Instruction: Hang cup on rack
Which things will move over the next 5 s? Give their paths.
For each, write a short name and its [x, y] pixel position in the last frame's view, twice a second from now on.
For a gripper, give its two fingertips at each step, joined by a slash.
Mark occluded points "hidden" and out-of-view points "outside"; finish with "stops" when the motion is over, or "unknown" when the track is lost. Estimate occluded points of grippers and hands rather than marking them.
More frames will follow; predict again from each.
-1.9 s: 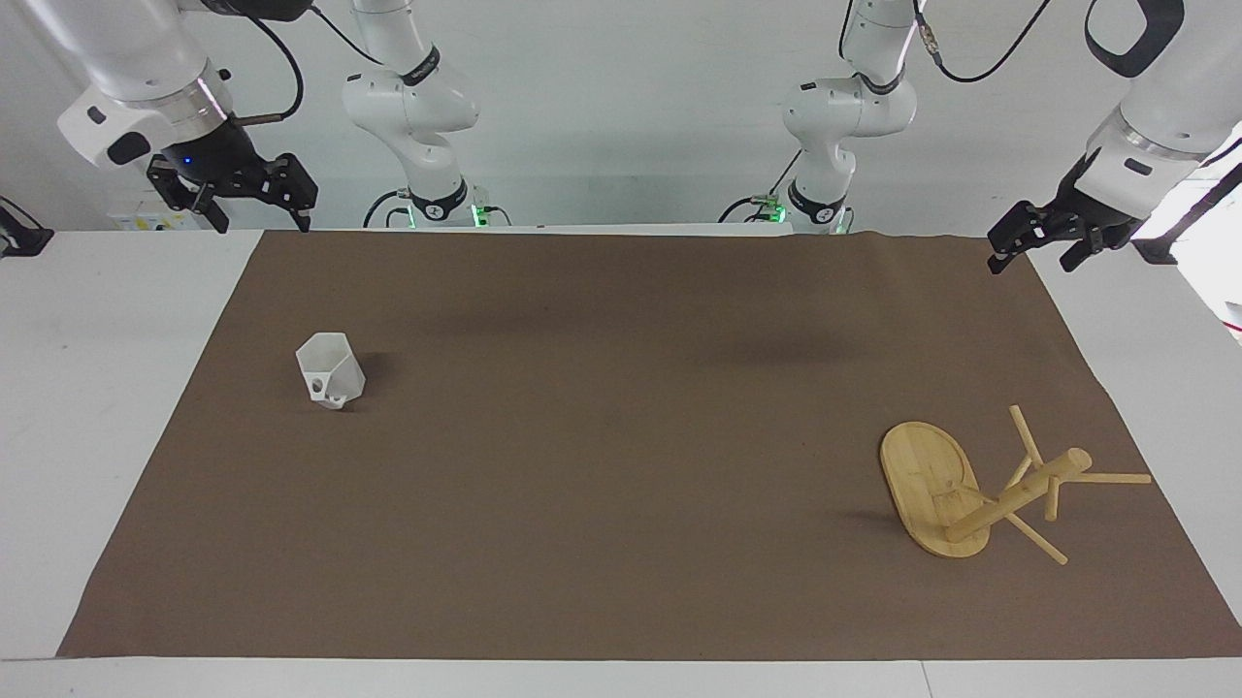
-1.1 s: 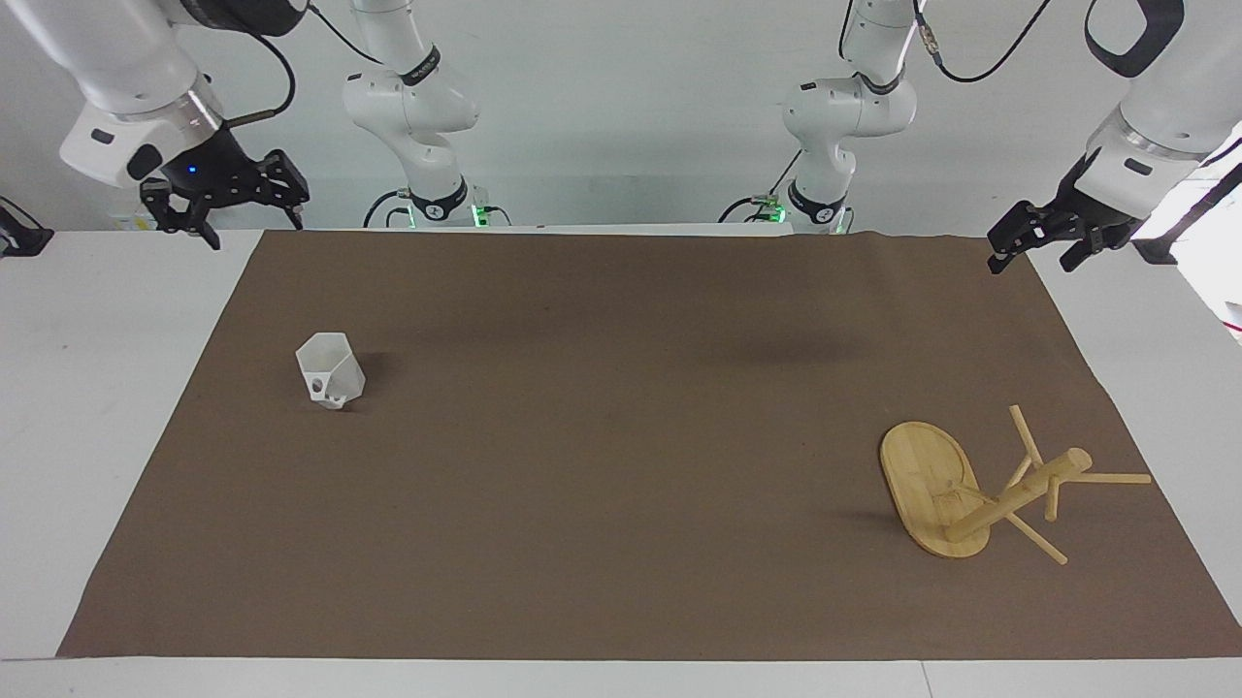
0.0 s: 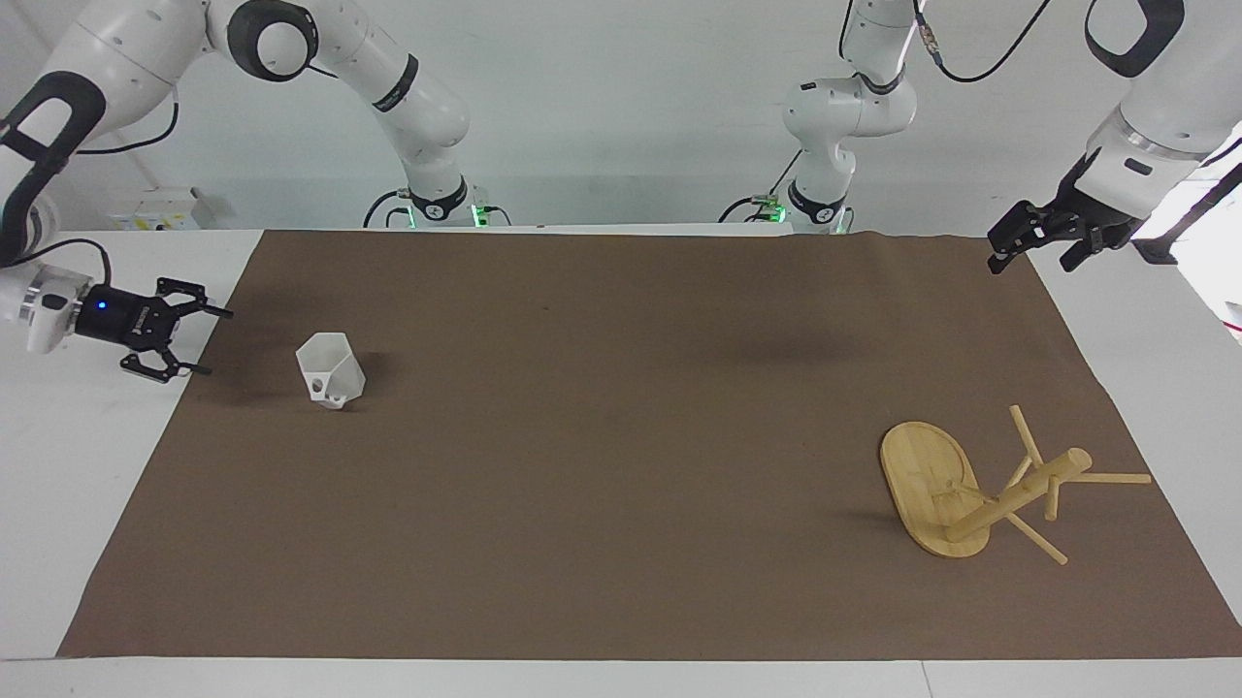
white faceted cup: [330, 370] [330, 370] [331, 370] [333, 369] [343, 368] [397, 370] [521, 373] [631, 370] [681, 365] stops
robot's left gripper: [998, 268]/[1065, 264] [998, 268]/[1065, 264] [998, 268]/[1065, 264] [998, 268]/[1065, 264] [997, 268]/[1065, 264] [995, 269]/[1062, 265] [944, 304]/[1004, 292] [749, 319]/[804, 302] [673, 338]/[726, 317] [677, 347]/[726, 327] [695, 366]/[716, 357]
robot's right gripper: [213, 372]/[232, 320] [288, 385]/[303, 340] [316, 397]/[330, 352] [329, 393]/[342, 349] [348, 389]/[357, 351] [392, 396]/[397, 359] [532, 398]/[531, 356] [643, 399]/[645, 356] [687, 389]/[691, 348] stops

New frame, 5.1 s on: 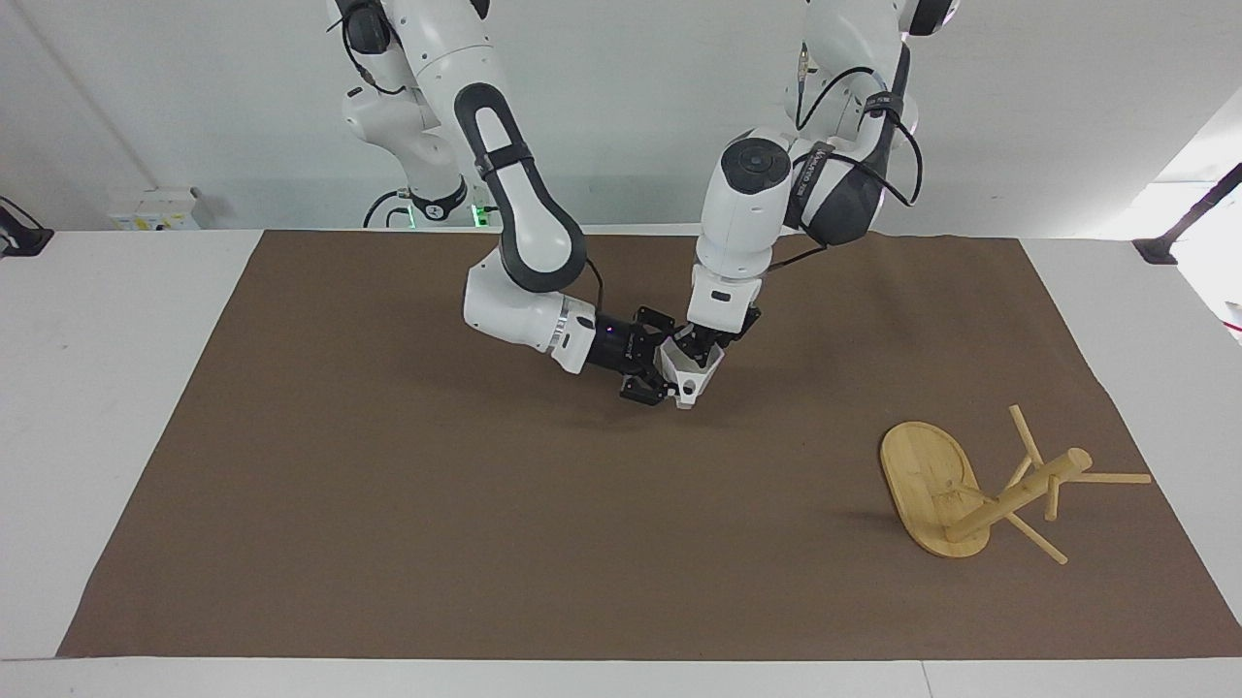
white faceted cup: [689, 366] [685, 374] [695, 384] [756, 418] [823, 448] [883, 468] [912, 484] [938, 492] [955, 499] stops
robot's left gripper: [699, 367]/[714, 360] [706, 365]/[708, 364] [715, 376]/[716, 375] [774, 422]/[776, 421] [838, 435]/[839, 435] [897, 462]/[897, 461] [914, 471]/[914, 470] [942, 474]/[942, 474] [960, 479]/[960, 466] [970, 432]/[990, 394] [963, 310]/[1016, 290]
robot's right gripper: [692, 390]/[697, 349] [686, 396]/[692, 351] [581, 409]/[587, 355] [343, 371]/[350, 318] [239, 298]/[270, 240] [246, 245]/[307, 203] [248, 222]/[321, 209] [244, 220]/[317, 213] [241, 220]/[313, 214] stops

